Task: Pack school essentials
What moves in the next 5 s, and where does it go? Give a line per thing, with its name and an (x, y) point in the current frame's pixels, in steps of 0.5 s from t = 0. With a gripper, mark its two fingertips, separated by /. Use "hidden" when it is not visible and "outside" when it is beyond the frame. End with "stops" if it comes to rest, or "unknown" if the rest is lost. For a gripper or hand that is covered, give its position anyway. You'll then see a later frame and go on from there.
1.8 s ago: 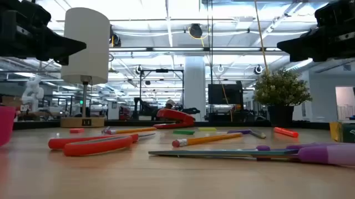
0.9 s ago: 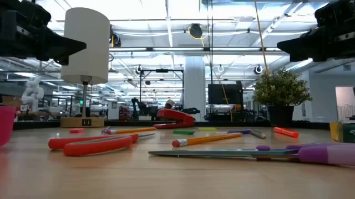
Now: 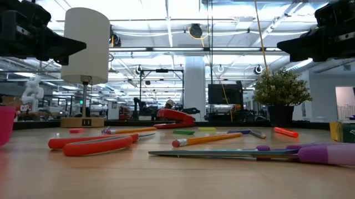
robot's left gripper: (85, 46)/(85, 46) (85, 46)/(85, 46) (85, 46)/(85, 46) (86, 47)/(86, 47) (87, 43)/(87, 43) (87, 0)/(87, 0) outside outside (111, 0)/(111, 0) outside (121, 19)/(121, 19)
robot's right gripper: (280, 49)/(280, 49) (280, 49)/(280, 49) (279, 49)/(279, 49) (279, 49)/(279, 49) (279, 49)/(279, 49) (279, 49)/(279, 49) (279, 49)/(279, 49) (279, 48)/(279, 48) (276, 12)/(276, 12) outside (259, 17)/(259, 17)

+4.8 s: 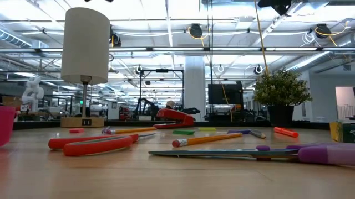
yellow pencil with eraser: (132, 130) (132, 130) (132, 130) (132, 130) (131, 130) (131, 130) (131, 130) (131, 130) (134, 130) (143, 131) (130, 131)
robot's left gripper: (112, 4)/(112, 4) (128, 55)/(129, 54) (127, 103)/(135, 101) (137, 123)/(145, 123) (132, 129)/(136, 130) (135, 128)/(136, 129) (132, 131)/(136, 131) (134, 131)/(135, 131) (135, 123)/(135, 123) (140, 122)/(142, 122) (133, 119)/(138, 121)
robot's right gripper: (261, 5)/(261, 5) (255, 33)/(255, 33) (253, 38)/(253, 38) (253, 37)/(253, 37) (253, 37)/(253, 37) (252, 36)/(252, 36) (257, 32)/(257, 32) (257, 31)/(257, 31) (247, 34)/(247, 34) (245, 36)/(245, 36) (238, 50)/(238, 50)

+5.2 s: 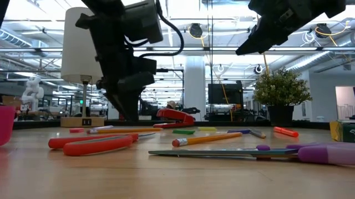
yellow pencil with eraser: (125, 130) (126, 131) (128, 131) (130, 131) (131, 130) (134, 122) (140, 101) (142, 96) (141, 96) (143, 97) (158, 89)
robot's left gripper: (129, 120)/(134, 122) (128, 122)/(134, 124) (126, 131)/(130, 133) (130, 132)/(131, 132) (131, 130)/(132, 131) (134, 122)/(134, 122) (137, 100)/(137, 100) (138, 97)/(138, 97) (137, 96)/(137, 96) (138, 96)/(138, 96) (137, 67)/(139, 64)
robot's right gripper: (237, 52)/(237, 52) (237, 53)/(237, 53) (234, 49)/(234, 49) (234, 49)/(234, 49) (234, 49)/(234, 49) (222, 52)/(222, 52) (196, 71)/(196, 73) (182, 79)/(181, 80) (180, 89)/(179, 89) (179, 89)/(179, 89) (199, 83)/(199, 83)

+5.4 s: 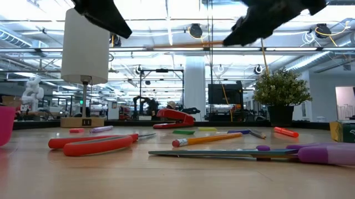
yellow pencil with eraser: (188, 45) (201, 3) hidden hidden hidden hidden hidden hidden hidden hidden hidden
robot's left gripper: (129, 36)/(131, 34) (153, 14)/(157, 7) outside outside outside outside outside outside outside outside outside
robot's right gripper: (227, 41)/(226, 41) outside outside outside outside outside outside outside (214, 3)/(204, 23) (226, 22)/(219, 32) (223, 27)/(217, 31)

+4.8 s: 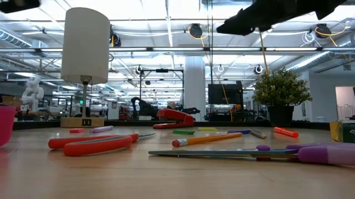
yellow pencil with eraser: (208, 139) (208, 139) (208, 139) (208, 139) (208, 139) (208, 139) (208, 139) (207, 139) (209, 138) (218, 139) (224, 141)
black pencil: (257, 134) (257, 134) (257, 134) (257, 134) (257, 134) (257, 134) (257, 134) (258, 134) (261, 135) (263, 135) (265, 135)
robot's left gripper: outside outside outside outside outside (95, 53)/(96, 43) (107, 55)/(109, 49) (108, 54)/(110, 47) (110, 54)/(112, 48) (124, 54)/(126, 49) (127, 56)/(129, 51)
robot's right gripper: (225, 24)/(218, 29) (222, 28)/(217, 32) (222, 29)/(217, 32) (222, 29)/(217, 31) (227, 39)/(220, 43) (244, 95)/(230, 97) (238, 126)/(227, 124) (235, 141)/(234, 141) (230, 118)/(230, 118) (234, 94)/(234, 94) (235, 114)/(223, 113)

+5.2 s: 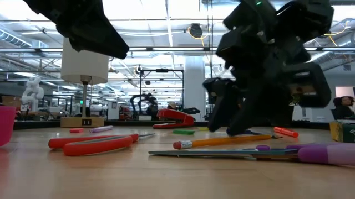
yellow pencil with eraser: (224, 141) (223, 141) (220, 131) (219, 109) (216, 86) (211, 70) (205, 68) (200, 64) (172, 50) (84, 18) hidden
robot's left gripper: (126, 57)/(129, 51) (125, 56)/(127, 50) (125, 56)/(127, 50) (126, 55)/(127, 50) (147, 64)/(145, 60) (167, 61)/(169, 58) (167, 52)/(173, 48) (168, 50)/(170, 49) (146, 30)/(146, 29) outside outside
robot's right gripper: (227, 134)/(211, 130) (215, 150)/(206, 148) (208, 141)/(206, 141) (202, 101)/(201, 101) (201, 70)/(200, 70) (195, 59)/(194, 60) (181, 56)/(181, 56) (179, 55)/(179, 55) (197, 34)/(189, 40) (234, 33)/(223, 39) (237, 37)/(225, 42)

